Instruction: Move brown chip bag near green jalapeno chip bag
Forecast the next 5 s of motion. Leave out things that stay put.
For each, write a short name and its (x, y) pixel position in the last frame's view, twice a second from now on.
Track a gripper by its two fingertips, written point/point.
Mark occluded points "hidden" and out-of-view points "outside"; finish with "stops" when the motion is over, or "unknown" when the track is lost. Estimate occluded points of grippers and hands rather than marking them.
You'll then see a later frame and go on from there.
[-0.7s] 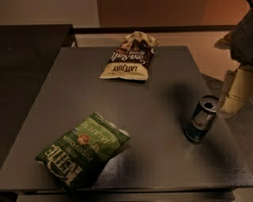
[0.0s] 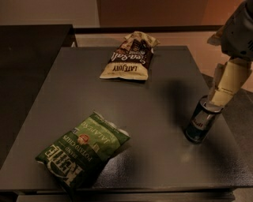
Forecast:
robot gripper: (213, 109)/(208, 42) (188, 96)/(199, 37) (163, 83)/(189, 33) (145, 76)/(181, 36) (134, 72)/(175, 40) (125, 69)/(171, 44) (120, 66)/(167, 45) (119, 69)/(166, 50) (119, 72)/(164, 53) (121, 74)/(161, 57) (127, 75)/(152, 64)

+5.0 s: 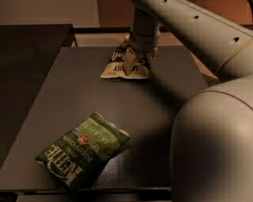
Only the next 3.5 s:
brown chip bag: (131, 58) (130, 58) (129, 61) (125, 68) (116, 80) (108, 91) (105, 95) (114, 103)
robot gripper: (127, 75)/(152, 64) (136, 70)/(146, 64) (136, 68)/(142, 64) (131, 69)/(137, 65) (123, 75)/(128, 71) (115, 84)/(120, 80) (112, 88)/(117, 83) (101, 99)/(135, 78)

